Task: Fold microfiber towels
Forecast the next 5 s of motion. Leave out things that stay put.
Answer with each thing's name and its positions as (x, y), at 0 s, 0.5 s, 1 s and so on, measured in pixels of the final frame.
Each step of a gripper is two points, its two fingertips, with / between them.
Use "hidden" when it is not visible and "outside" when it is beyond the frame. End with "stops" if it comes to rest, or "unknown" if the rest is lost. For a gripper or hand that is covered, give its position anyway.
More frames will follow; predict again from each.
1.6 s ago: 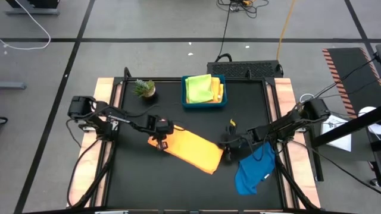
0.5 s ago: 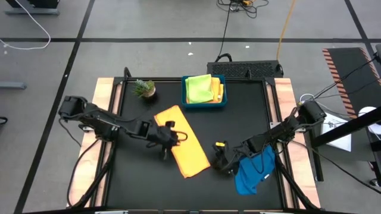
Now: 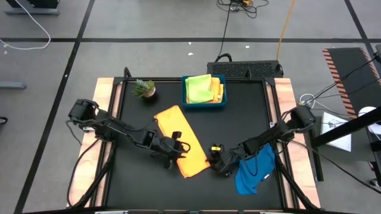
orange microfiber towel: (182, 141) (181, 141) (179, 139) (177, 136) (177, 135) (177, 132) (177, 132) (177, 132) (179, 134) (181, 139) (180, 148)
left gripper: (184, 152)/(186, 158) (183, 159)/(184, 162) (183, 165)/(183, 166) (183, 162)/(183, 164) (184, 163)/(186, 166) (182, 157)/(182, 162) (182, 154)/(181, 161) (180, 154)/(179, 159) (177, 152)/(177, 153) (172, 147)/(173, 148) (167, 143)/(168, 144)
right gripper: (206, 160)/(210, 169) (202, 159)/(205, 163) (198, 154)/(199, 156) (196, 144)/(197, 146) (195, 142)/(197, 145) (196, 141)/(197, 144) (198, 142)/(200, 149) (199, 142)/(201, 150) (200, 143)/(201, 145) (204, 145)/(204, 147) (204, 144)/(204, 146)

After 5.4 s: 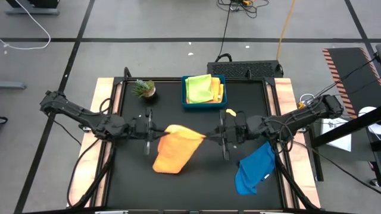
orange microfiber towel: (177, 148) (179, 133) (183, 121) (186, 120) (184, 132) (183, 144) (181, 152) (179, 153) (178, 153) (175, 148) (174, 145)
left gripper: (170, 133)/(170, 134) (171, 117)/(171, 118) (171, 107)/(171, 108) (171, 111)/(171, 112) (172, 132)/(172, 133) (173, 152)/(173, 154) (172, 165)/(172, 166) (170, 165)/(170, 166) (167, 161)/(167, 163) (164, 148)/(164, 150) (165, 139)/(165, 141)
right gripper: (203, 136)/(203, 138) (203, 123)/(203, 124) (206, 111)/(206, 113) (209, 113)/(209, 114) (210, 131)/(210, 133) (210, 149)/(210, 151) (207, 158)/(208, 160) (199, 153)/(200, 155) (190, 145)/(191, 147) (186, 136)/(186, 137) (186, 131)/(186, 133)

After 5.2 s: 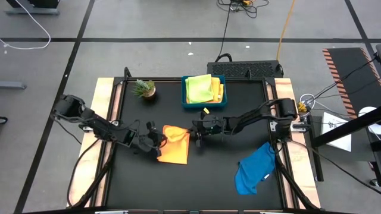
left gripper: (167, 137)/(167, 139) (167, 131)/(167, 133) (166, 128)/(167, 133) (166, 125)/(167, 132) (169, 130)/(170, 136) (170, 136)/(171, 141) (172, 143)/(173, 148) (176, 151)/(176, 156) (176, 154)/(176, 159) (176, 158)/(175, 163) (175, 161)/(175, 167)
right gripper: (187, 131)/(187, 133) (189, 128)/(190, 132) (189, 123)/(189, 129) (191, 120)/(191, 126) (187, 126)/(187, 131) (185, 132)/(185, 138) (186, 140)/(186, 145) (186, 146)/(187, 152) (187, 152)/(188, 157) (186, 155)/(188, 162) (185, 156)/(186, 165)

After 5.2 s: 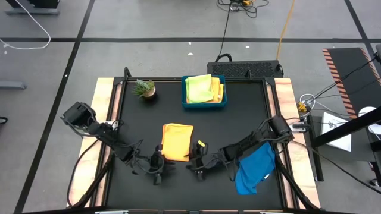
left gripper: (174, 162)/(175, 169) (175, 162)/(176, 167) (175, 158)/(175, 165) (172, 150)/(172, 160) (170, 146)/(169, 157) (168, 146)/(169, 157) (169, 147)/(169, 156) (171, 148)/(170, 155) (170, 149)/(170, 156) (170, 150)/(170, 156) (173, 147)/(174, 151)
right gripper: (184, 156)/(186, 166) (185, 155)/(187, 161) (186, 154)/(187, 158) stops

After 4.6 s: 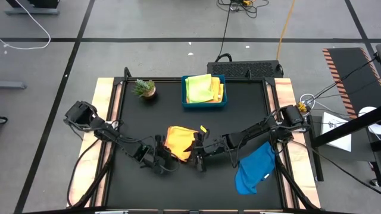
orange microfiber towel: (180, 143) (185, 140) (182, 140) (189, 115) (194, 100) (197, 98) (200, 100) (200, 111) (200, 106) (199, 101) (200, 114)
left gripper: (170, 150)/(171, 156) (174, 146)/(174, 149) (175, 143)/(175, 145) (179, 113)/(179, 116) (184, 95)/(184, 98) (189, 90)/(189, 92) (193, 89)/(193, 91) (192, 100)/(192, 103) (193, 97)/(193, 99) (193, 93)/(193, 95) (192, 103)/(192, 105)
right gripper: (183, 151)/(186, 160) (182, 148)/(185, 158) (187, 144)/(188, 147) (197, 115)/(197, 119) (204, 97)/(204, 100) (206, 93)/(206, 95) (207, 95)/(207, 97) (204, 106)/(204, 108) (205, 101)/(205, 103) (205, 97)/(206, 98) (205, 108)/(206, 109)

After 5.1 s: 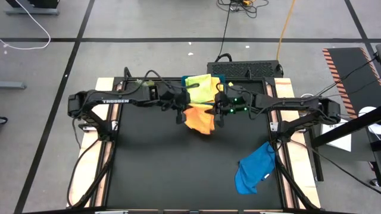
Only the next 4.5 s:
orange microfiber towel: (200, 118) (201, 102) (201, 97) (202, 93) (203, 93) (203, 89) stops
left gripper: (192, 106)/(192, 108) (196, 90)/(196, 92) (195, 83)/(195, 85) (194, 80)/(194, 82) (194, 80)/(193, 83) (193, 76)/(192, 82) (191, 85)/(188, 90) (188, 110)/(186, 112) (187, 123)/(186, 124) (186, 124)/(186, 126)
right gripper: (205, 111)/(205, 112) (209, 92)/(210, 93) (208, 86)/(209, 87) (210, 83)/(210, 85) (211, 83)/(212, 86) (215, 79)/(217, 84) (221, 90)/(222, 96) (223, 119)/(224, 127) (233, 143)/(237, 151) (241, 154)/(246, 160)

